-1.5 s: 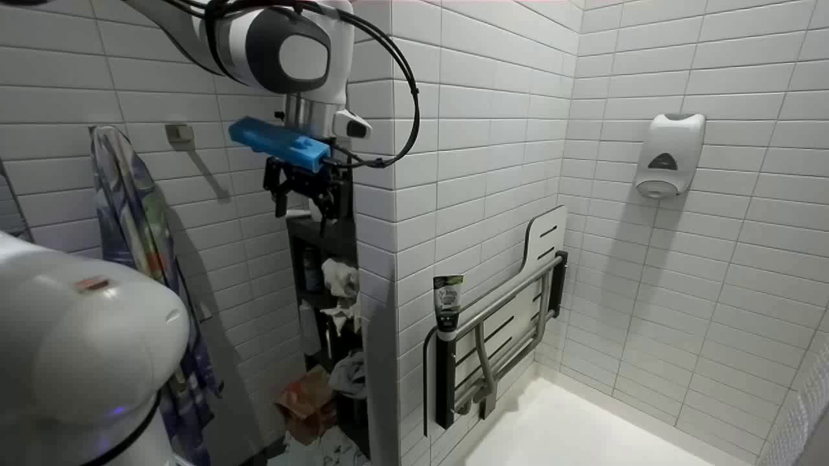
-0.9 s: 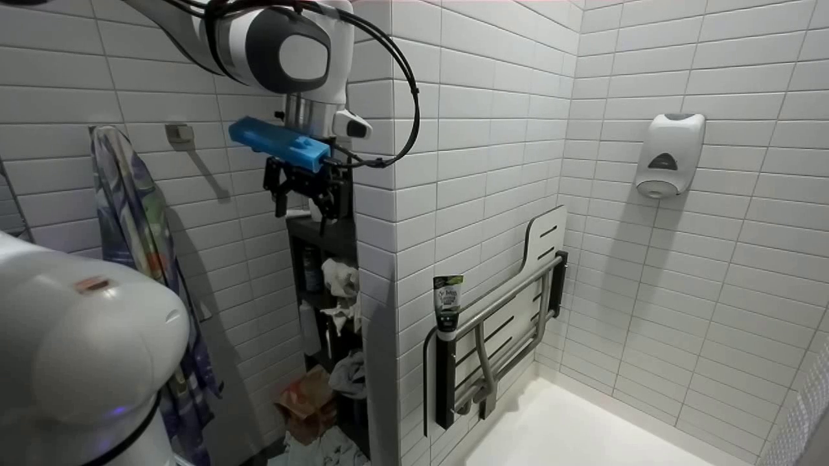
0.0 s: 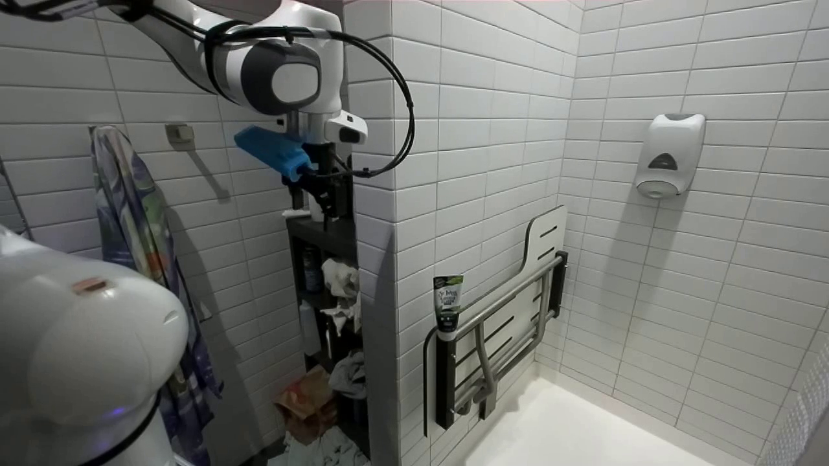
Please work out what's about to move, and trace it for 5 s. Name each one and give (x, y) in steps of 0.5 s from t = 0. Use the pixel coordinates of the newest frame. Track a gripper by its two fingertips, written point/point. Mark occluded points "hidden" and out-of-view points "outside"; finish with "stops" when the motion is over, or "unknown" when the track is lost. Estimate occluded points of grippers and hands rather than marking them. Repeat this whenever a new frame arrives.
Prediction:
gripper: (329, 230)/(299, 210) (352, 242)/(332, 218) (377, 258)/(366, 230) (402, 264)/(397, 235) (415, 272)/(415, 243) (428, 281)/(432, 251) (431, 278)/(435, 247) (432, 280)/(437, 251) (439, 281)/(444, 253) stops

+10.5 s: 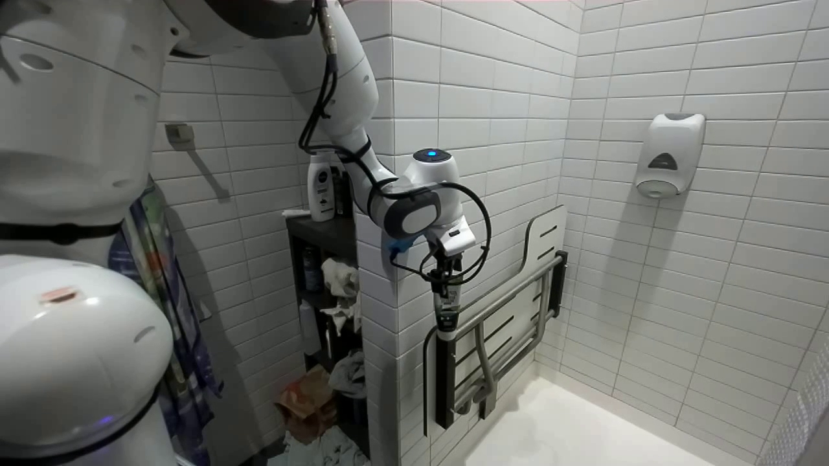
dark green and silver toiletry tube: (447, 306) (447, 306) (449, 306) (456, 298) (462, 286) (465, 269) (455, 261) (432, 261) (405, 259) (378, 257) (356, 251)
gripper: (445, 297)/(456, 272) (449, 298)/(458, 278) (455, 292)/(457, 287) (460, 290)/(460, 290) (466, 278)/(466, 278) (472, 258)/(472, 257) (460, 249)/(460, 248) (442, 247)/(442, 246) (409, 244)/(409, 243) (382, 239)/(382, 239) (365, 235)/(365, 234)

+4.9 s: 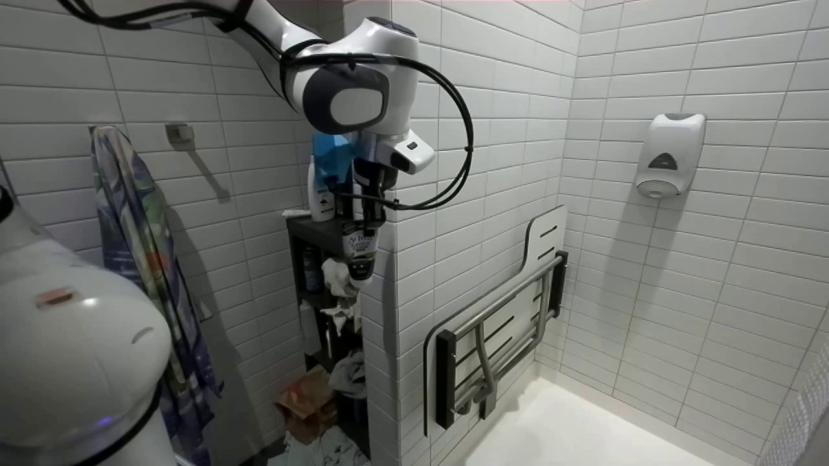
dark green and silver toiletry tube: (360, 254) (344, 245) (333, 230) (320, 222) (307, 213) (313, 198) (322, 191) (326, 188) (320, 188) (327, 183) (336, 177)
gripper: (369, 236)/(369, 235) (353, 228)/(352, 227) (339, 217)/(339, 216) (323, 210)/(322, 210) (308, 197)/(308, 197) (317, 176)/(316, 176) (321, 176)/(320, 175) (325, 172)/(324, 171) (316, 171)/(315, 171) (312, 163)/(311, 163) (327, 155)/(326, 155)

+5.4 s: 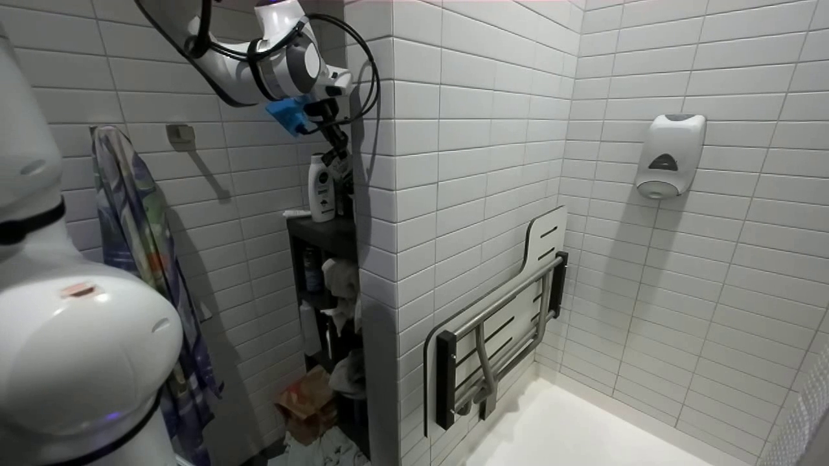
dark green and silver toiletry tube: (343, 172) (340, 172) (333, 177) (335, 183) (346, 185) (336, 196) (338, 202) (339, 203) (343, 203) (353, 203) (359, 202)
gripper: (343, 157)/(342, 156) (339, 157)/(338, 156) (327, 160)/(327, 159) (331, 169)/(331, 169) (346, 170)/(346, 170) (335, 182)/(334, 182) (338, 188)/(338, 188) (340, 191)/(340, 191) (343, 190)/(343, 190) (351, 187)/(350, 182) (355, 184)/(351, 171)

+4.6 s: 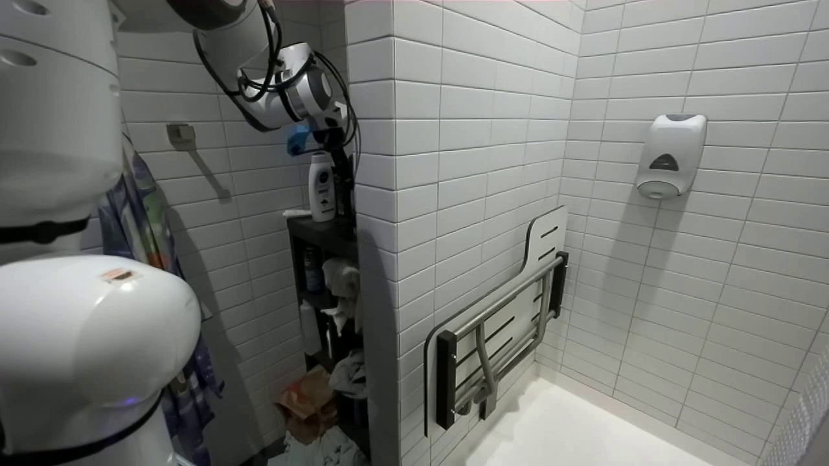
gripper: (352, 187)/(350, 180) (356, 180)/(352, 165) (355, 172)/(350, 156) (348, 171)/(342, 156) (343, 164)/(335, 149) (337, 171)/(327, 159) (343, 178)/(330, 167) (360, 186)/(347, 176) (369, 189)/(357, 180) (382, 189)/(371, 178) (412, 195)/(407, 175)

